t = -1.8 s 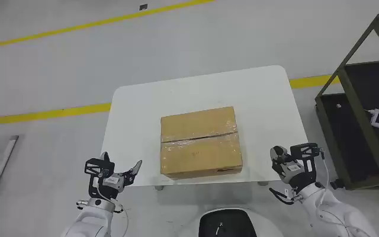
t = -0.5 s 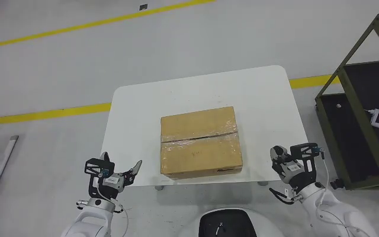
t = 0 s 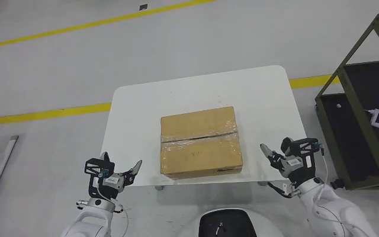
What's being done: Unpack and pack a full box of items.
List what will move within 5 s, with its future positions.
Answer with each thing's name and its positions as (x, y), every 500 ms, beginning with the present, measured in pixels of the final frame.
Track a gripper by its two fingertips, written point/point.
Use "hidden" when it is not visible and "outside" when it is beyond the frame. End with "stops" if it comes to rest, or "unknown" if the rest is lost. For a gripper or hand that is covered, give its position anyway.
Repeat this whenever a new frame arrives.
robot's left gripper: (104, 154)/(143, 163) (104, 154)/(143, 163) (104, 154)/(143, 163) (101, 140)/(145, 151) (142, 132)/(183, 157) (149, 130)/(190, 158) (203, 127)/(234, 160) (206, 126)/(236, 159) (212, 128)/(237, 158) (213, 129)/(232, 154) (219, 133)/(225, 142)
robot's right gripper: (259, 147)/(286, 141) (250, 144)/(250, 144) (234, 156)/(234, 156) (257, 149)/(257, 149) (273, 150)/(273, 150) (277, 153)/(278, 153) (278, 153)/(278, 153) (274, 154)/(275, 154) stops

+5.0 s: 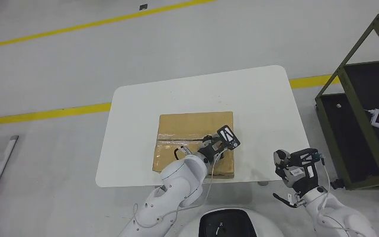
clear packing tape strip: (195, 141) (195, 141) (195, 141) (195, 141) (195, 141) (195, 141) (195, 141) (191, 140) (168, 135) (141, 133) (129, 136)
robot's left gripper: (219, 133)/(225, 142) (222, 134)/(230, 145) (207, 123)/(234, 153) (204, 123)/(231, 153) (204, 124)/(231, 153) (212, 126)/(238, 151) (213, 128)/(234, 148) (221, 136)/(221, 136) (189, 122)/(190, 123) (121, 124)/(122, 124) (96, 126)/(96, 127)
robot's right gripper: (274, 153)/(274, 152) (274, 153)/(274, 153) (258, 154)/(258, 154) (237, 160)/(237, 160) (235, 162)/(236, 162) (257, 160)/(257, 160) (260, 159)/(260, 159) (258, 160)/(258, 160) (259, 155)/(259, 154) (253, 151)/(253, 150) (252, 150)/(252, 150)

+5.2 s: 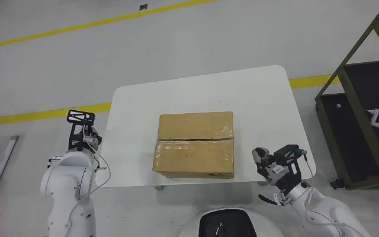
brown cardboard box: (195, 145) (195, 145) (195, 145) (195, 145) (195, 145) (195, 144) (194, 142) (194, 141) (195, 139) stops
clear packing tape strip: (127, 138) (133, 141) (140, 145) (144, 147) stops
robot's left gripper: (92, 128)/(92, 128) (83, 131)/(86, 131) (49, 134)/(92, 134) (132, 116)/(167, 131) (178, 121)/(204, 147) (172, 115)/(194, 142) (182, 112)/(199, 132) (180, 77)/(202, 108) (198, 63)/(212, 97) (206, 63)/(215, 97) (203, 63)/(219, 95)
robot's right gripper: (252, 151)/(252, 150) (251, 151)/(251, 151) (252, 151)/(252, 151) (258, 151)/(258, 151) (266, 154)/(266, 154) (270, 153)/(270, 153) (271, 153)/(271, 153) (271, 155)/(271, 155) (276, 155)/(276, 155) (280, 154)/(281, 154) (280, 153)/(280, 153)

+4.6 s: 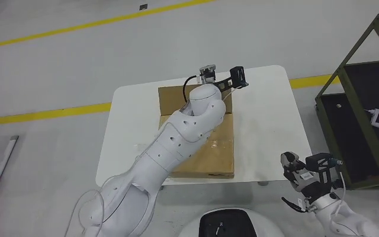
robot's left gripper: (207, 63)/(215, 97) (200, 67)/(219, 98) (169, 97)/(202, 121) (141, 123)/(179, 138) (140, 124)/(179, 138) (140, 123)/(179, 138) (139, 108)/(178, 124) (129, 116)/(170, 125) (127, 113)/(169, 123) (120, 132)/(162, 140) (118, 137)/(160, 145)
robot's right gripper: (281, 154)/(281, 154) (279, 152)/(279, 152) (271, 152)/(271, 151) (269, 149)/(269, 149) (245, 142)/(245, 141) (245, 142)/(245, 141) (237, 127)/(238, 127) (228, 138)/(235, 131) (228, 143)/(240, 128) (225, 141)/(237, 127) (217, 143)/(222, 138)

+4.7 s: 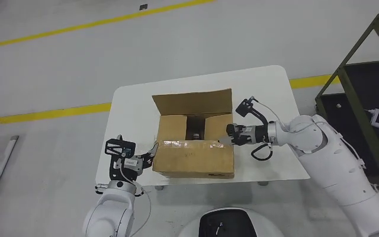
brown cardboard box: (194, 138) (194, 138) (194, 138) (194, 138) (194, 140) (194, 141) (194, 142) (194, 146) stops
robot's left gripper: (118, 137)/(160, 145) (118, 137)/(160, 145) (118, 137)/(160, 145) (124, 132)/(166, 142) (125, 132)/(167, 142) (120, 131)/(163, 140) (119, 130)/(162, 138) (119, 131)/(161, 140) (120, 131)/(162, 140) (149, 131)/(185, 148) (153, 130)/(188, 149)
robot's right gripper: (219, 143)/(229, 131) (217, 147)/(221, 140) (219, 162)/(222, 148) (217, 180)/(217, 158) (223, 197)/(218, 177) (239, 189)/(226, 156) (216, 164)/(216, 164) (209, 182)/(209, 181) (222, 130)/(222, 130) (232, 125)/(232, 125) (242, 115)/(242, 115)

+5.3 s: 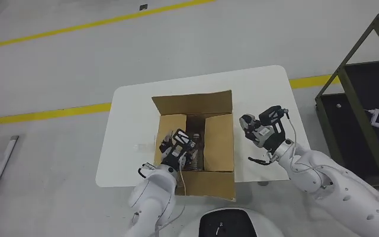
robot's left gripper: (166, 131)/(197, 152) (164, 128)/(189, 146) (170, 133)/(171, 134) (136, 117)/(162, 129) (100, 117)/(135, 128) (100, 125)/(134, 135) (96, 124)/(134, 133) (98, 125)/(135, 133) (96, 126)/(135, 135) (106, 119)/(148, 129) (138, 119)/(178, 137)
robot's right gripper: (239, 118)/(240, 118) (226, 125)/(227, 125) (219, 131)/(219, 131) (217, 133)/(217, 133) (220, 133)/(220, 132) (224, 123)/(224, 123) (234, 109)/(234, 109) (219, 95)/(219, 95) (211, 98)/(211, 98) (230, 99)/(230, 99) (251, 129)/(251, 129)

